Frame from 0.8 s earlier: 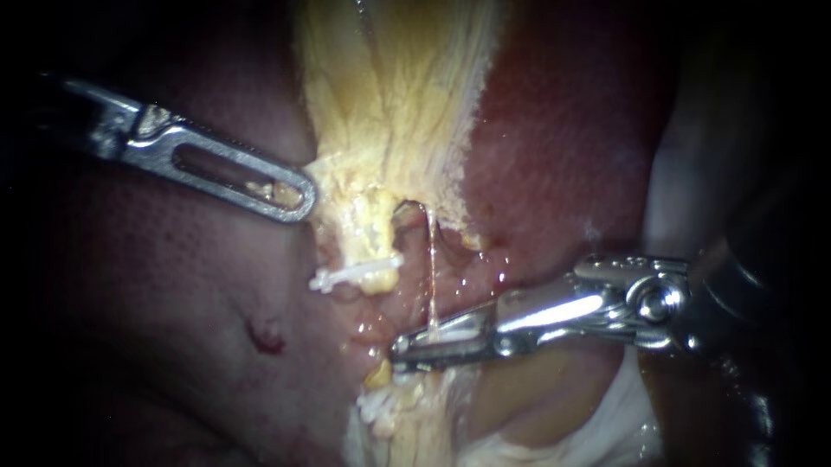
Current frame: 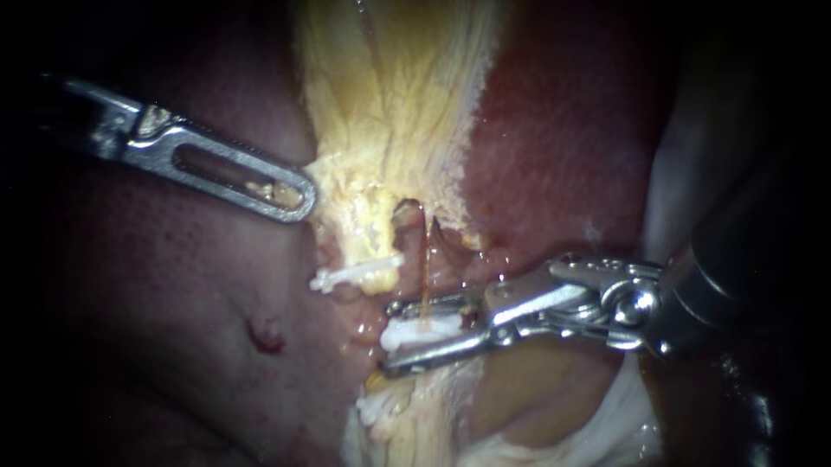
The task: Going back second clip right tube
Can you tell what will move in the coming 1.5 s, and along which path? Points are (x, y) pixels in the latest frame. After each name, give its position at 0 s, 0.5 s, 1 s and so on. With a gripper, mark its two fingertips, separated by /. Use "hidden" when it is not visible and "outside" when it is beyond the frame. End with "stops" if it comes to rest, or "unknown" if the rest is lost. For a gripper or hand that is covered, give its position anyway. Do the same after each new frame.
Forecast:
right gripper: (388, 309)/(383, 370) (431, 274)/(430, 342) (472, 243)/(475, 317) (506, 224)/(510, 302)

